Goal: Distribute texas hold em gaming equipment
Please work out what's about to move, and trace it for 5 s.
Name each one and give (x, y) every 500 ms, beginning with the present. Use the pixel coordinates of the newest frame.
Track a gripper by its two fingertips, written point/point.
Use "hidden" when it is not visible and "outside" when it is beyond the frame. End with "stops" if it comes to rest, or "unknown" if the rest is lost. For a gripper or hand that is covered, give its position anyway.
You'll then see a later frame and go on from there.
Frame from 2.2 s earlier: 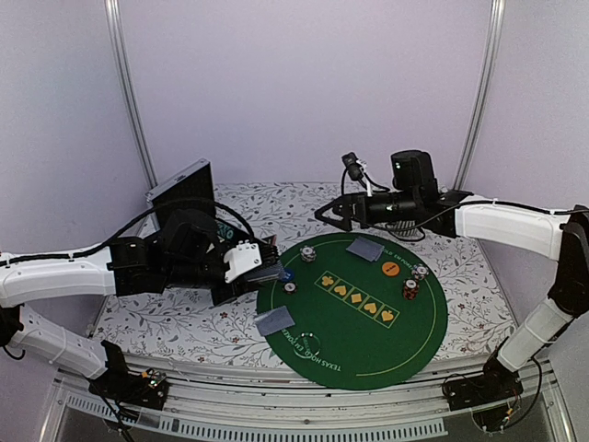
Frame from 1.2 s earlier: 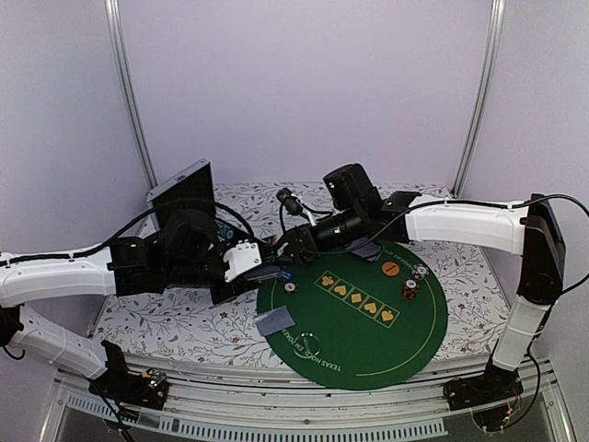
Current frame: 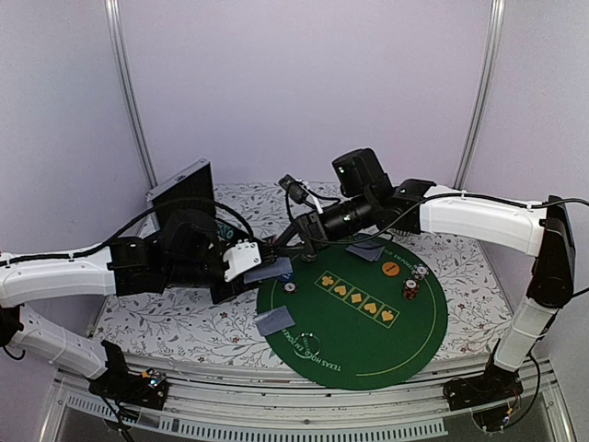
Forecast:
blue-backed playing card: (270, 268) (270, 268) (271, 267) (282, 246) (305, 240) (305, 270) (270, 312) (268, 319) (267, 321) stops
robot's right gripper: (273, 250)/(280, 248) (276, 251)/(283, 250) (281, 253)/(281, 253) (293, 231)/(293, 231) (349, 187)/(350, 187) (307, 272)/(307, 271) (276, 296)/(276, 296) (273, 304)/(273, 303) (274, 307)/(276, 306) (269, 294)/(280, 284) (294, 235)/(319, 224)

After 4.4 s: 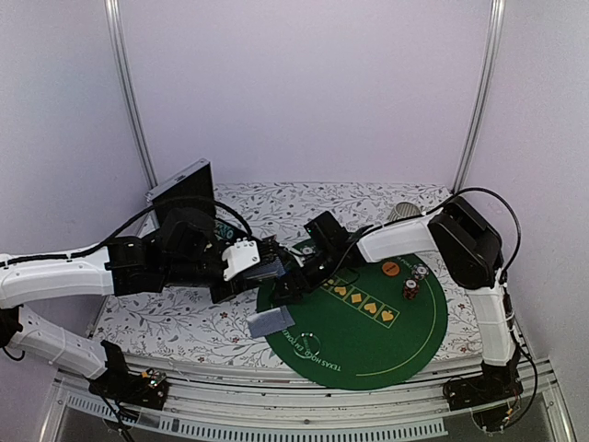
black spades playing card: (262, 268) (262, 267) (261, 266) (261, 267) (260, 269) (261, 268) (262, 267) (271, 259) (288, 243) (302, 266) (307, 277)
robot's right gripper: (270, 300)/(280, 293) (283, 245)/(306, 232) (281, 229)/(297, 219) (259, 262)/(276, 252) (264, 262)/(282, 251) (269, 256)/(281, 249) (273, 250)/(277, 248) (274, 252)/(275, 251) (294, 220)/(294, 220) (337, 186)/(337, 186) (335, 251)/(347, 246)

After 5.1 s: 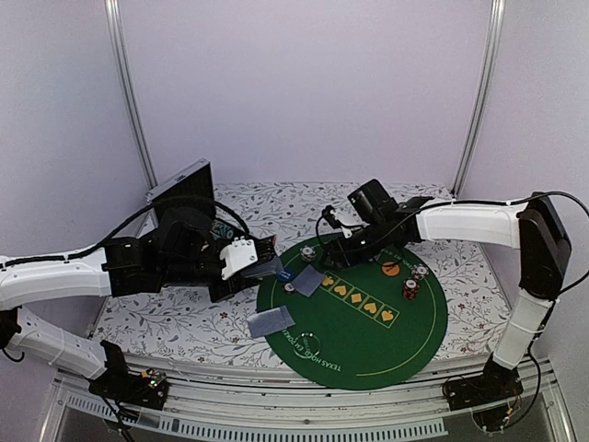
black spades playing card: (308, 281) (308, 281) (307, 281) (306, 283) (304, 285) (303, 285) (303, 285) (302, 286) (302, 284) (304, 269) (318, 255)
robot's right gripper: (321, 265)/(338, 259) (326, 274)/(335, 277) (322, 273)/(327, 277) (321, 276)/(323, 278) (322, 278)/(323, 279) (303, 281)/(315, 280) (308, 289)/(324, 290) (311, 279)/(321, 286) (310, 279)/(314, 284) (312, 280)/(313, 281) (334, 236)/(335, 235)

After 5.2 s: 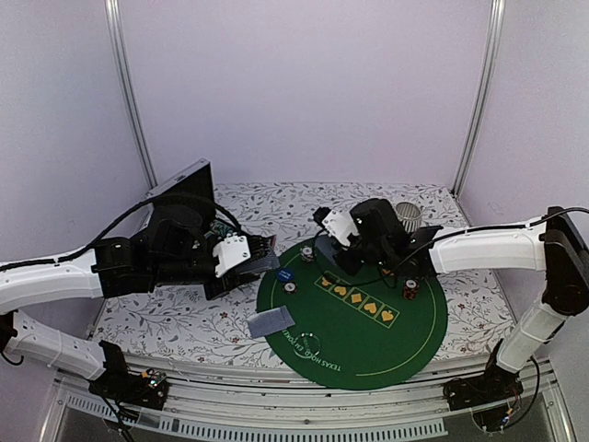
black spades playing card: (329, 250) (320, 309) (329, 310) (329, 298) (324, 279) stops
robot's right gripper: (333, 245)/(334, 244) (325, 305)/(324, 304) (335, 327)/(335, 326) (336, 303)/(336, 302) (330, 286)/(330, 285) (327, 285)/(326, 284) (331, 287)/(320, 276) (322, 242)/(325, 194) (285, 185)/(305, 168) (256, 233)/(271, 233) (251, 251)/(269, 249)

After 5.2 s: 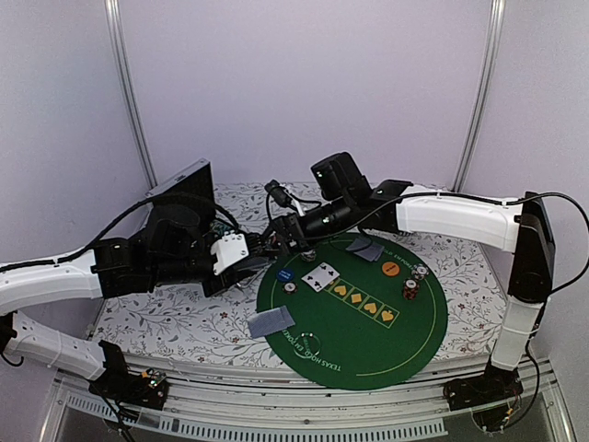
red face playing card: (252, 262) (254, 260) (255, 258) (256, 257) (256, 258) (261, 251) (279, 218) (344, 223) (360, 260) (351, 292) (341, 292)
robot's right gripper: (254, 252)/(273, 249) (261, 249)/(278, 245) (264, 236)/(278, 232) (267, 237)/(273, 236) (267, 241)/(272, 240) (272, 243)/(272, 243) (294, 203)/(294, 203) (357, 195)/(358, 195) (362, 256)/(363, 256) (335, 295)/(336, 295) (325, 292)/(325, 291)

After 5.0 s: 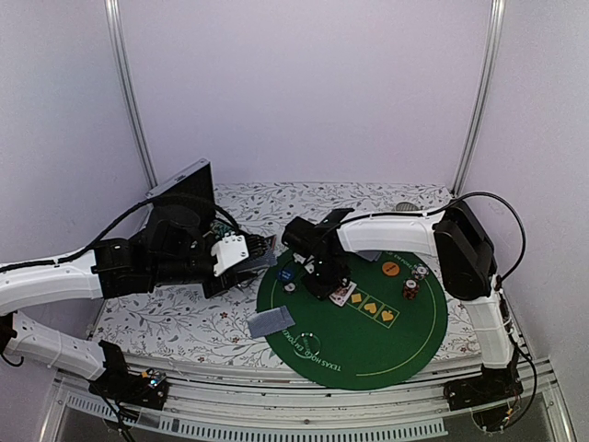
robot's right gripper: (325, 292)/(326, 292) (324, 289)/(325, 289) (328, 292)/(329, 291) (327, 290)/(328, 289) (324, 287)/(325, 287) (321, 289)/(327, 286) (311, 293)/(324, 286) (304, 255)/(330, 245) (268, 245)/(283, 240) (255, 257)/(273, 253) (264, 256)/(282, 249)

